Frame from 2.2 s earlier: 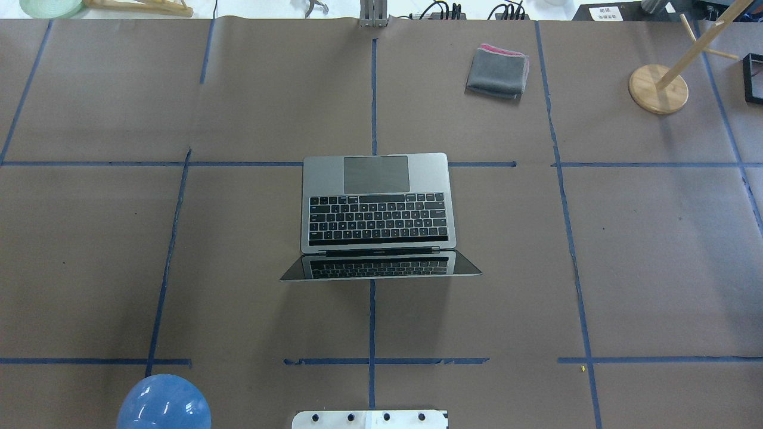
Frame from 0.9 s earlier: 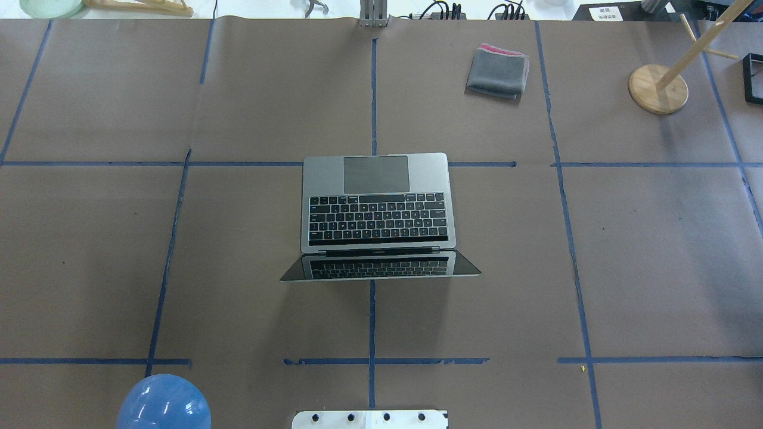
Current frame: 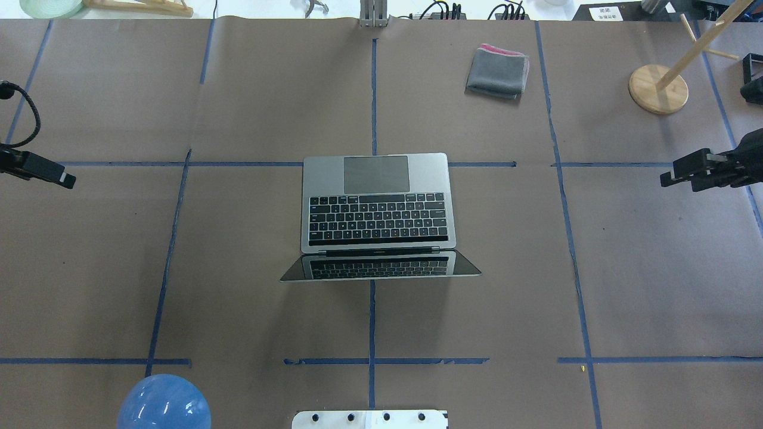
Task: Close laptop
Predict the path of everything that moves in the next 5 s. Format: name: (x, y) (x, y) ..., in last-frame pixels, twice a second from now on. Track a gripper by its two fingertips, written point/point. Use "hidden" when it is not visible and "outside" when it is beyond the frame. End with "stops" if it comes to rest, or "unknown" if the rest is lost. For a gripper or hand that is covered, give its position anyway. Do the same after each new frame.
robot's left gripper: (31, 174)/(71, 183) (122, 219)/(155, 217) (207, 251)/(213, 251) (245, 283)/(245, 283) (278, 294)/(278, 294) (284, 301)/(285, 301) (285, 303)/(286, 303) (285, 304)/(285, 304) (285, 304)/(285, 304) (286, 299)/(287, 299) (286, 288)/(286, 288)
robot's right gripper: (662, 181)/(693, 186) (583, 224)/(604, 228) (548, 272)/(555, 273) (550, 326)/(551, 326) (536, 336)/(537, 336) (524, 332)/(525, 332) (513, 329)/(513, 329) (497, 317)/(497, 317) (481, 307)/(481, 307) (475, 277)/(476, 277) (467, 263)/(467, 263)

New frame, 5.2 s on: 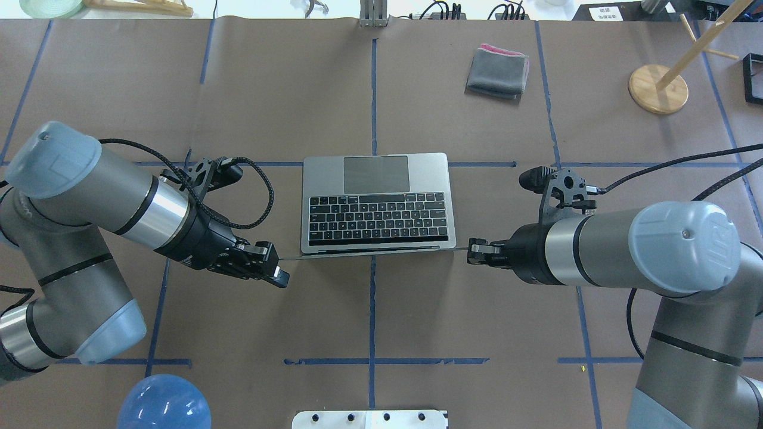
robot's left gripper: (286, 282)/(286, 282) (292, 256)/(292, 256) (299, 235)/(299, 235) (297, 213)/(297, 213) (297, 202)/(297, 202) (300, 192)/(300, 192) (304, 180)/(305, 180) (307, 170)/(307, 170) (308, 172)/(308, 172) (306, 170)/(307, 170) (240, 158)/(274, 152)
robot's right gripper: (468, 258)/(469, 258) (474, 245)/(474, 245) (472, 232)/(472, 232) (463, 213)/(463, 213) (460, 189)/(460, 189) (452, 163)/(452, 164) (453, 154)/(453, 154) (442, 151)/(442, 151) (436, 158)/(436, 159) (432, 156)/(436, 157) (464, 143)/(490, 150)

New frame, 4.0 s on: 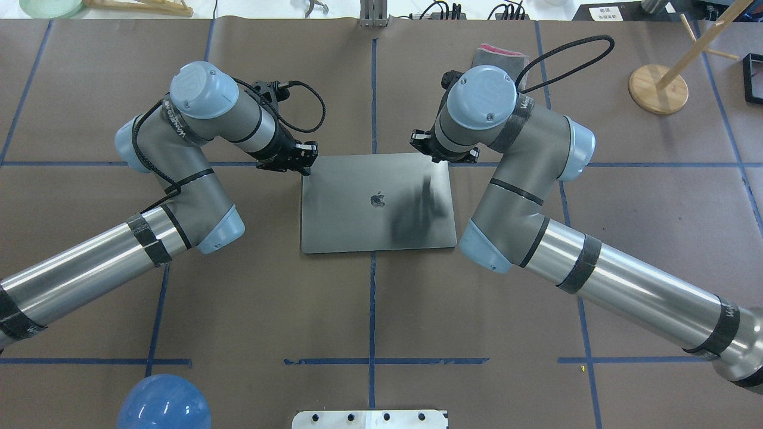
robot's left gripper: (308, 172)/(308, 172) (305, 170)/(306, 169) (232, 156)/(267, 150) (96, 128)/(142, 134) outside outside outside outside outside stops
robot's right gripper: (435, 158)/(435, 158) (433, 156)/(437, 157) (470, 142)/(499, 149) (587, 132)/(630, 132) (738, 140)/outside outside outside outside stops

